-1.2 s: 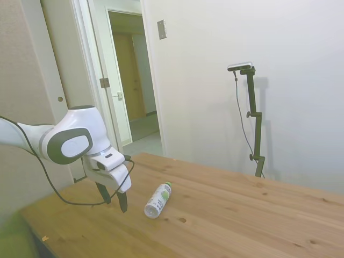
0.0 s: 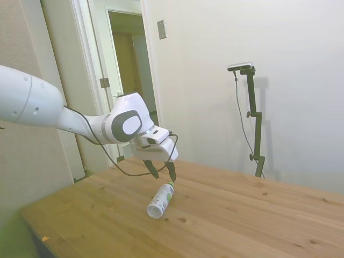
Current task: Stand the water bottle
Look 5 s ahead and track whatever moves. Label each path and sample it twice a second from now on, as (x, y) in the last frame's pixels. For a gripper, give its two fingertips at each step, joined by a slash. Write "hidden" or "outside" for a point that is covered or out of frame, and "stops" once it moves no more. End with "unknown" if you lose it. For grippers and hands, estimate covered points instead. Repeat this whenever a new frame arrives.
white bottle with green cap: (161, 200) (161, 200) (161, 200) (161, 200) (162, 200) (163, 200) (161, 198) (165, 191) (173, 181) (181, 170) (184, 168)
gripper: (173, 180)/(158, 177) (182, 175)/(167, 174) (182, 184)/(167, 183) (181, 188)/(166, 186) (181, 189)/(166, 186) (178, 189)/(170, 187) (178, 189)/(174, 188) (184, 163)/(181, 162) (180, 152)/(179, 151) (186, 146)/(184, 145) (185, 145)/(184, 144)

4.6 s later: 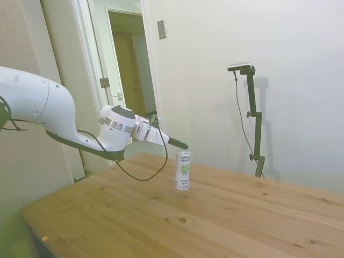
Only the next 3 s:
gripper: (185, 146)/(184, 145) (186, 146)/(184, 145) (186, 147)/(184, 146) (185, 147)/(183, 146) (184, 147)/(181, 144) (177, 145)/(171, 141) (158, 151)/(149, 149)

